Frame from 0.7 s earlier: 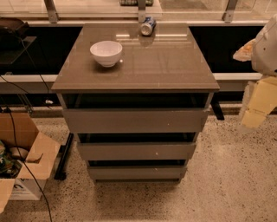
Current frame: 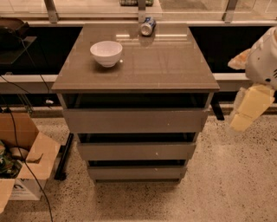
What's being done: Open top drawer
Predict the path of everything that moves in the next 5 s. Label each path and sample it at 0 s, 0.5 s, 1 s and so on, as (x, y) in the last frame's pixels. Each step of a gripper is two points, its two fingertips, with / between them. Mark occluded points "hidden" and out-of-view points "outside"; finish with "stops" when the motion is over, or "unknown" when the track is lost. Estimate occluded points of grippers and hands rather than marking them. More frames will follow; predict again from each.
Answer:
yellow-fingered robot gripper: (235, 134)/(228, 131) (223, 138)/(216, 136) (211, 143)/(205, 141) (195, 149)/(191, 146) (180, 150)/(177, 148) (172, 148)/(169, 146) (169, 143)/(167, 140) (168, 138)/(166, 135) (170, 133)/(167, 130) (173, 127)/(170, 124) (173, 128)/(171, 125)

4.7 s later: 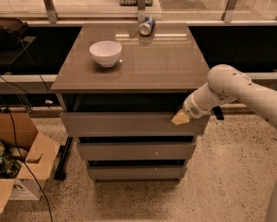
gray drawer: (135, 117) (135, 117) (135, 118) (135, 118) (135, 120) (135, 123) (135, 127) (135, 130) (135, 133) (135, 135) (135, 137)
yellow-fingered robot gripper: (175, 124)/(172, 121) (173, 130)/(170, 127) (170, 135)/(167, 133) (172, 143)/(169, 141) (178, 152)/(175, 150) (178, 142)/(175, 139) (179, 144)/(175, 139) (181, 154)/(177, 150) (185, 173)/(181, 169) (188, 191)/(184, 188) (188, 201)/(184, 197)

